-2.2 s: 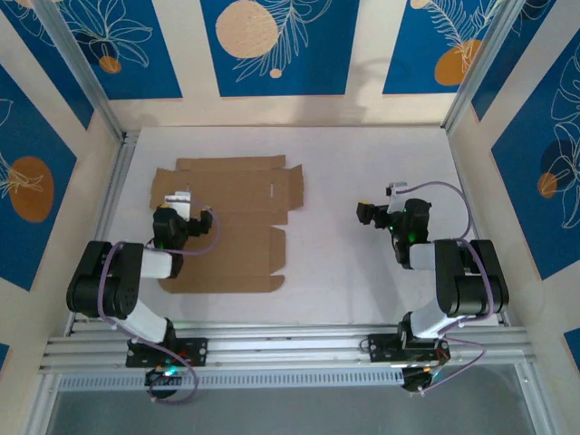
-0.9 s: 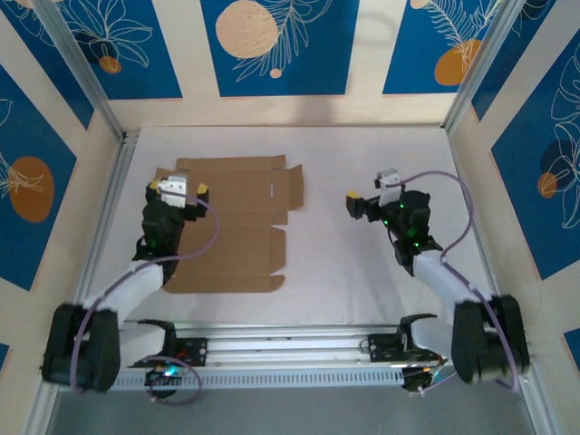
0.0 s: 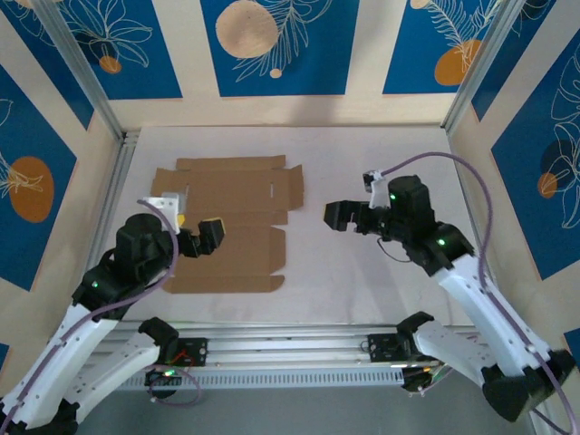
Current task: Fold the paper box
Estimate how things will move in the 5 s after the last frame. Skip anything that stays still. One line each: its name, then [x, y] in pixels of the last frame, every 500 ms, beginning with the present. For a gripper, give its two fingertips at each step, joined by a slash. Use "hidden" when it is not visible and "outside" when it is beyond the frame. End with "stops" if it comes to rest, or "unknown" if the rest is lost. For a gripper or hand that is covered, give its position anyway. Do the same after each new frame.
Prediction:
brown cardboard box: [227, 222] [227, 222] [227, 222] [236, 225] [247, 229] [257, 226] [265, 218] [263, 218] [262, 218] stops
robot's left gripper: [185, 216]/[219, 219] [204, 232]/[236, 238] [203, 235]/[235, 240] [204, 228]/[237, 229] [212, 225]/[244, 222] [201, 224]/[232, 216] [222, 210]/[249, 201] [229, 177]/[248, 156] [235, 167]/[251, 138] [242, 159]/[246, 150] [245, 155]/[248, 146]
robot's right gripper: [325, 210]/[353, 209] [301, 184]/[320, 188] [292, 171]/[302, 175] [308, 182]/[308, 182] [329, 211]/[330, 212] [336, 184]/[337, 184] [340, 181]/[341, 181] [336, 175]/[337, 175] [332, 171]/[334, 170] stops

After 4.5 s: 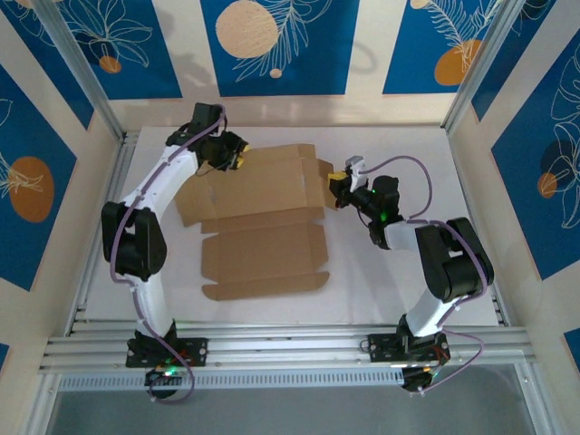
brown cardboard box: [260, 217] [262, 214] [263, 211] [263, 211] [254, 217] [243, 219] [250, 202] [255, 189] [253, 196] [252, 202] [252, 212]
robot's left gripper: [242, 159]/[246, 150] [245, 154]/[248, 146] [233, 163]/[239, 141] [236, 162]/[241, 142] [240, 155]/[242, 150] [239, 169]/[240, 167] [242, 143]/[242, 143] [247, 146]/[247, 146] [247, 158]/[247, 158] [246, 162]/[246, 162] [238, 168]/[238, 167]
robot's right gripper: [330, 174]/[331, 174] [331, 175]/[332, 174] [334, 171]/[336, 170] [335, 168]/[336, 167] [336, 167]/[337, 167] [334, 171]/[348, 169] [336, 146]/[349, 145] [324, 147]/[333, 149] [306, 181]/[317, 187] [312, 176]/[324, 181] [304, 172]/[315, 178]

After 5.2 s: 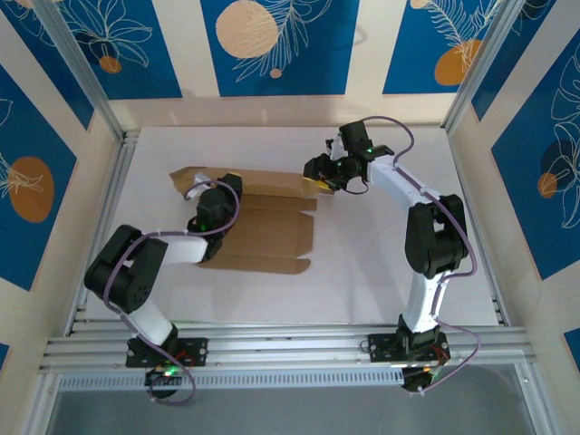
brown cardboard box: [252, 217] [246, 223] [248, 225] stops
robot's left gripper: [238, 175]/[238, 175] [232, 176]/[232, 176] [234, 184]/[234, 184] [231, 184]/[231, 184] [230, 184]/[230, 184] [228, 184]/[228, 183] [228, 183]/[228, 183] [232, 179]/[232, 179] stops
robot's right gripper: [305, 176]/[316, 182] [296, 163]/[306, 169] [310, 162]/[320, 168] [325, 188]/[329, 191] [296, 185]/[298, 186] [291, 184]/[292, 187] [321, 198]/[324, 200] [312, 205]/[323, 212] [303, 198]/[315, 206] [297, 191]/[306, 202] [286, 195]/[294, 206]

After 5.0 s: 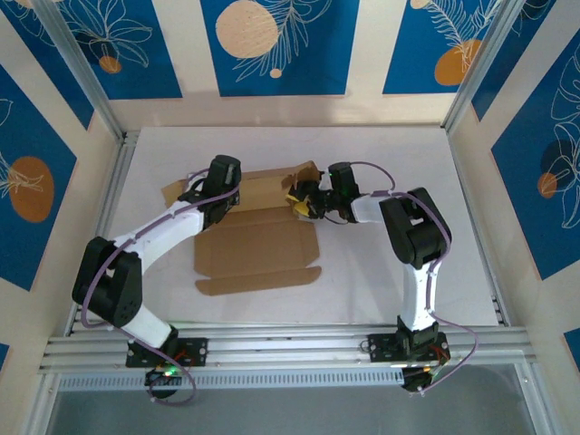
brown cardboard box: [251, 227] [251, 227] [251, 226] [250, 226] [250, 226] [250, 227] [245, 225] stops
robot's right gripper: [286, 195]/[294, 206] [282, 193]/[291, 204] [295, 193]/[303, 205] [311, 193]/[323, 199] [323, 185]/[341, 181] [311, 187]/[320, 183] [309, 194]/[314, 193] [290, 202]/[299, 199] [284, 212]/[293, 202] [289, 209]/[294, 203] [296, 207]/[304, 200]

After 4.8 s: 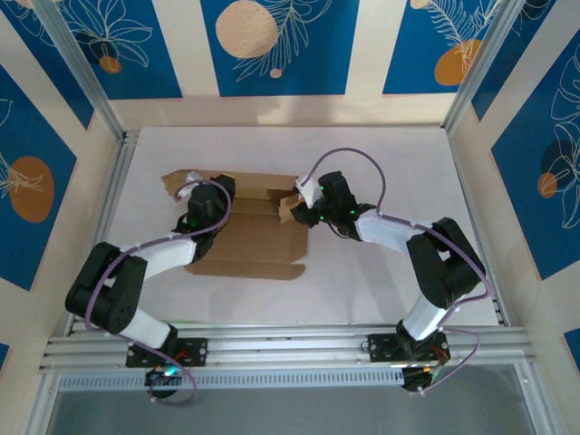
brown cardboard box: [241, 223] [241, 225] [240, 227] [241, 230] [247, 233] [253, 234] [254, 235] [254, 236] [254, 237] [254, 238] [265, 235]
robot's left gripper: [231, 177]/[231, 177] [231, 180]/[231, 180] [229, 181]/[229, 181] [225, 184]/[225, 184] [224, 190]/[224, 189] [226, 192]/[226, 192] [228, 194]/[228, 194] [232, 192]/[232, 192] [234, 196]/[234, 196] [237, 193]/[237, 193] [251, 188]/[251, 188]
robot's right gripper: [294, 208]/[299, 203] [295, 206]/[308, 196] [288, 203]/[300, 192] [285, 197]/[293, 190] [285, 188]/[291, 184] [286, 180]/[288, 178] [287, 182]/[289, 182] [289, 185]/[292, 185] [293, 191]/[315, 188] [295, 190]/[316, 182] [317, 162]/[327, 163]

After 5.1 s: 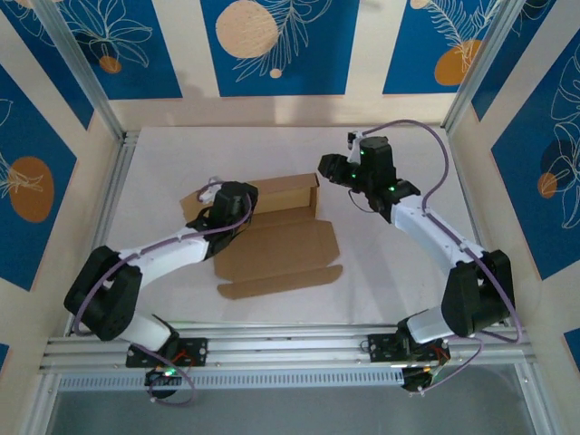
brown cardboard box: [267, 234] [268, 233] [276, 230] [283, 228] [286, 225] [291, 222] [302, 219] [309, 219] [309, 221] [306, 223] [304, 225]
robot's left gripper: [253, 188]/[253, 188] [256, 188]/[256, 187] [263, 185]/[263, 185] [276, 182]/[276, 182] [275, 181]/[275, 181] [281, 185]/[283, 178] [269, 188]/[279, 184] [237, 179]/[251, 171] [249, 181]/[259, 172] [242, 181]/[255, 173] [234, 180]/[249, 175]
robot's right gripper: [321, 162]/[328, 164] [340, 168]/[352, 171] [324, 173]/[332, 185] [301, 185]/[305, 198] [303, 177]/[305, 184] [307, 171]/[307, 173] [327, 171]/[327, 172] [330, 172]/[330, 173] [329, 172]/[330, 173] [324, 174]/[324, 175] [322, 176]/[322, 177]

